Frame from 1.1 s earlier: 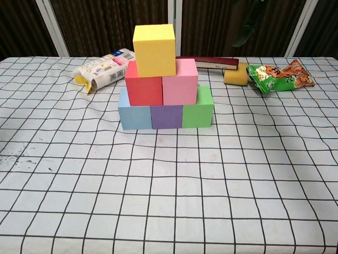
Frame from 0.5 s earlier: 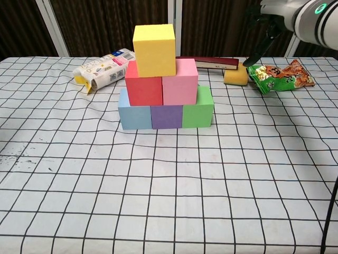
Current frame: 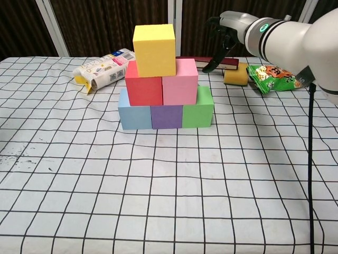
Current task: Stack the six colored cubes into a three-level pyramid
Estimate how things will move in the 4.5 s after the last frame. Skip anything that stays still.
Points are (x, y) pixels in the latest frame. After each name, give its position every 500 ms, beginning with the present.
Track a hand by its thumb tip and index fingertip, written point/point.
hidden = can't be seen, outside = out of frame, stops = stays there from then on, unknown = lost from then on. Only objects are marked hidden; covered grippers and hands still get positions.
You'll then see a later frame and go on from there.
five-fingered robot hand: (204, 71)/(210, 36) (195, 71)/(202, 37) (202, 72)/(208, 38) (219, 81)/(223, 47) (217, 95)/(224, 64) (212, 96)/(219, 65) (208, 93)/(215, 63) (212, 88)/(218, 57) (241, 69)/(239, 27) (312, 81)/(293, 13)

